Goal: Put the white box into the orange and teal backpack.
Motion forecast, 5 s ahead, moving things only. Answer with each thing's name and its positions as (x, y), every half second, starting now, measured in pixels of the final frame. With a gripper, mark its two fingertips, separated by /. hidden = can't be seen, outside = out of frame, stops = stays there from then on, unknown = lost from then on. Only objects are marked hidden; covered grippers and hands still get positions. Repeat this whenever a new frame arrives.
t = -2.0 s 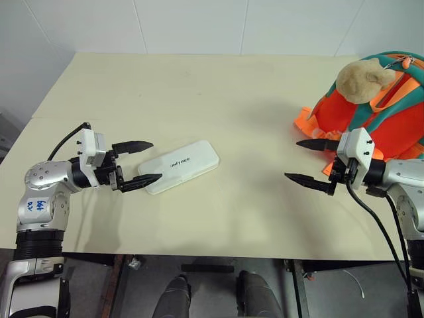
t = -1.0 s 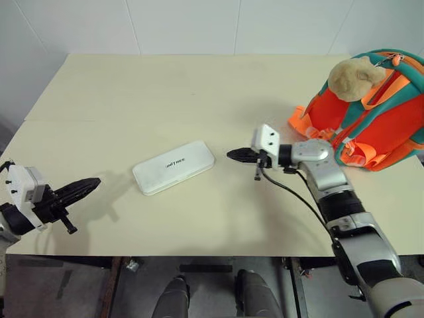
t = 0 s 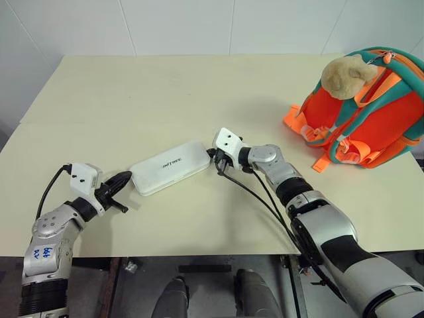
white box: (170, 168) (167, 169) (165, 171) (173, 178) (170, 178) (164, 178) (174, 174) (193, 170) (197, 170) (199, 170) (211, 170)
orange and teal backpack: (366, 109) (365, 108) (364, 108) (369, 109) (364, 108) (365, 108) (369, 110) (375, 113) stops
tan plush keychain: (347, 77) (345, 76) (344, 76) (349, 77) (344, 76) (345, 77) (351, 78) (358, 81) stops
left gripper: (131, 172)/(132, 174) (124, 172)/(125, 173) (123, 171)/(125, 172) (140, 170)/(141, 172) (129, 175)/(131, 176) (122, 190)/(124, 192) (135, 182)/(136, 184) (154, 173)/(156, 175) (158, 173)/(159, 175) (162, 171)/(163, 173) (172, 170)/(173, 172)
right gripper: (207, 150)/(206, 152) (205, 154)/(205, 156) (204, 157)/(203, 159) (211, 158)/(210, 160) (212, 167)/(212, 169) (205, 168)/(205, 170) (216, 172)/(215, 174) (238, 182)/(237, 184) (239, 157)/(239, 159) (236, 160)/(235, 162) (249, 166)/(248, 168)

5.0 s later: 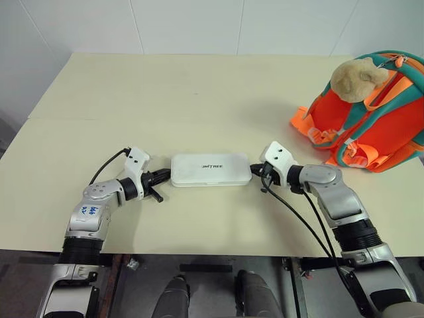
white box: (211, 170) (211, 170) (211, 170) (211, 170) (211, 170) (213, 169) (215, 165) (213, 164) (213, 164) (214, 163) (209, 156)
left gripper: (172, 170)/(173, 172) (168, 170)/(170, 172) (146, 181)/(147, 184) (148, 164)/(154, 175) (171, 173)/(178, 176) (176, 171)/(184, 170) (184, 165)/(191, 162) (184, 164)/(191, 160) (187, 165)/(195, 162) (194, 166)/(201, 163) (189, 162)/(195, 160)
right gripper: (249, 166)/(248, 168) (251, 166)/(250, 168) (266, 164)/(264, 167) (278, 149)/(267, 171) (262, 163)/(254, 182) (258, 167)/(247, 183) (253, 165)/(240, 181) (251, 164)/(239, 180) (251, 164)/(239, 180) (252, 165)/(240, 181) (266, 158)/(252, 174)

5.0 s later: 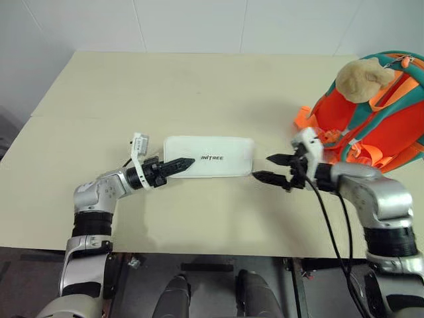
white box: (209, 156) (204, 142) (207, 142) (194, 139) (179, 136) (157, 127) (113, 111) (139, 60) (174, 79) (171, 107) (198, 122)
orange and teal backpack: (378, 113) (381, 115) (378, 113) (369, 110) (358, 107) (297, 111) (262, 139) stops
tan plush keychain: (362, 80) (366, 82) (362, 80) (344, 70) (321, 57) (259, 47) (226, 109) (236, 127) (234, 122) (235, 123) (236, 126)
left gripper: (189, 162)/(195, 160) (185, 151)/(190, 148) (187, 150)/(193, 148) (177, 148)/(182, 145) (164, 145)/(169, 142) (144, 136)/(148, 133) (102, 121)/(105, 117) (116, 82)/(120, 77) (157, 105)/(160, 105) (156, 124)/(159, 129) (180, 131)/(182, 138)
right gripper: (266, 158)/(252, 174) (366, 138)/(334, 142) (390, 129)/(359, 128) (351, 118)/(326, 115) (312, 112)/(294, 107) (255, 113)/(242, 109) (252, 174)/(242, 178) (255, 178)/(246, 182) (251, 176)/(242, 181) (249, 176)/(240, 180) (248, 176)/(238, 180)

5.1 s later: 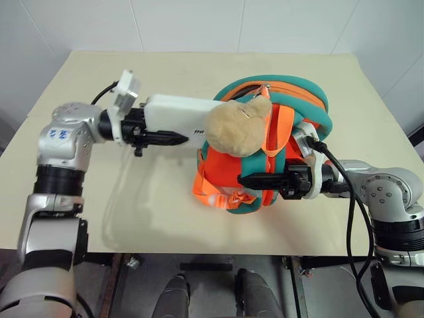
orange and teal backpack: (262, 142) (262, 142) (261, 142) (254, 145) (252, 147) (251, 146) (251, 146) (251, 146) (249, 146) (245, 145) (240, 145)
tan plush keychain: (237, 127) (235, 125) (236, 127) (231, 133) (227, 142) (227, 142) (240, 146) (251, 150) (224, 137) (175, 126) (152, 149)
left gripper: (186, 132)/(189, 139) (224, 124)/(223, 135) (239, 124)/(235, 144) (211, 112)/(210, 142) (181, 106)/(177, 136) (206, 102)/(193, 134) (237, 123)/(234, 156) (250, 133)/(255, 165) (220, 125)/(225, 149) (172, 118)/(176, 135) (151, 145)/(155, 153)
right gripper: (247, 176)/(238, 180) (243, 176)/(233, 180) (240, 176)/(231, 180) (238, 178)/(229, 182) (236, 178)/(227, 182) (235, 176)/(226, 180) (233, 175)/(224, 178) (232, 174)/(223, 178) (231, 174)/(221, 178) stops

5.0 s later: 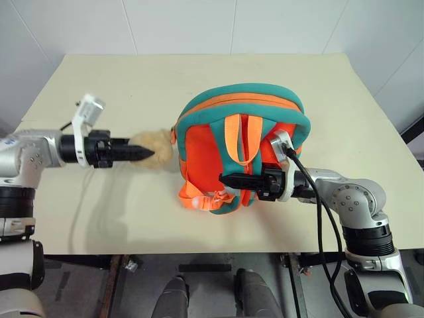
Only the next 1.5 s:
orange and teal backpack: (240, 145) (246, 145) (251, 148) (257, 152)
tan plush keychain: (152, 149) (168, 166) (170, 168) (174, 169)
left gripper: (151, 145)/(155, 153) (169, 162)/(174, 170) (152, 154)/(159, 173) (132, 146)/(142, 174)
right gripper: (229, 175)/(219, 178) (228, 175)/(219, 178) (258, 168)/(247, 183) (295, 158)/(283, 189)

